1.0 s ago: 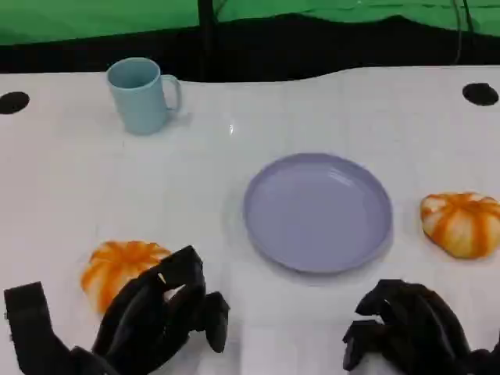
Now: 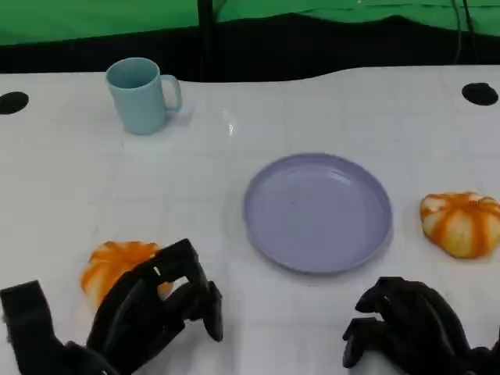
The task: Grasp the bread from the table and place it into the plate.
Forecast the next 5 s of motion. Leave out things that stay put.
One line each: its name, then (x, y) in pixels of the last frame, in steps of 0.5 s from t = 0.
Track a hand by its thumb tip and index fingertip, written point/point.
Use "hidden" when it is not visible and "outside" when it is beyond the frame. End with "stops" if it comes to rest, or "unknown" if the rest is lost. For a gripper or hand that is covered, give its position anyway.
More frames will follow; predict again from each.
orange striped bread bun: (127, 278) (127, 278) (127, 278) (127, 278) (128, 277) (132, 270) (135, 259) (151, 235) (185, 194) (248, 172) (305, 186)
left robot hand: (217, 339)/(209, 300) (200, 300)/(226, 237) (176, 310)/(195, 215) (143, 313)/(170, 223) (125, 306)/(160, 235) (128, 295)/(159, 239) (145, 285)/(161, 233) (163, 266)/(172, 217) (185, 230)/(198, 185) (239, 209)/(257, 167) (291, 219)/(312, 183)

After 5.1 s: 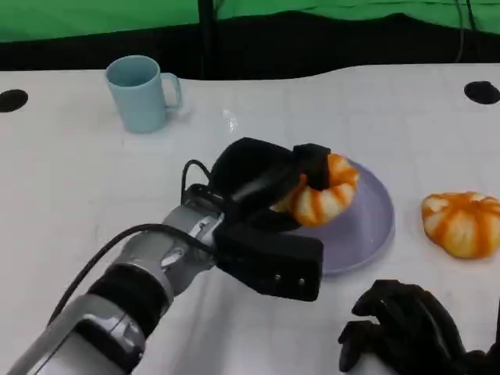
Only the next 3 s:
orange striped bread bun: (316, 190) (321, 202) (334, 224) stops
left robot hand: (300, 223)/(322, 187) (295, 230)/(332, 195) (287, 221)/(333, 170) (279, 224)/(321, 160) (266, 250)/(284, 185) (235, 294)/(235, 252) (231, 330)/(215, 288)

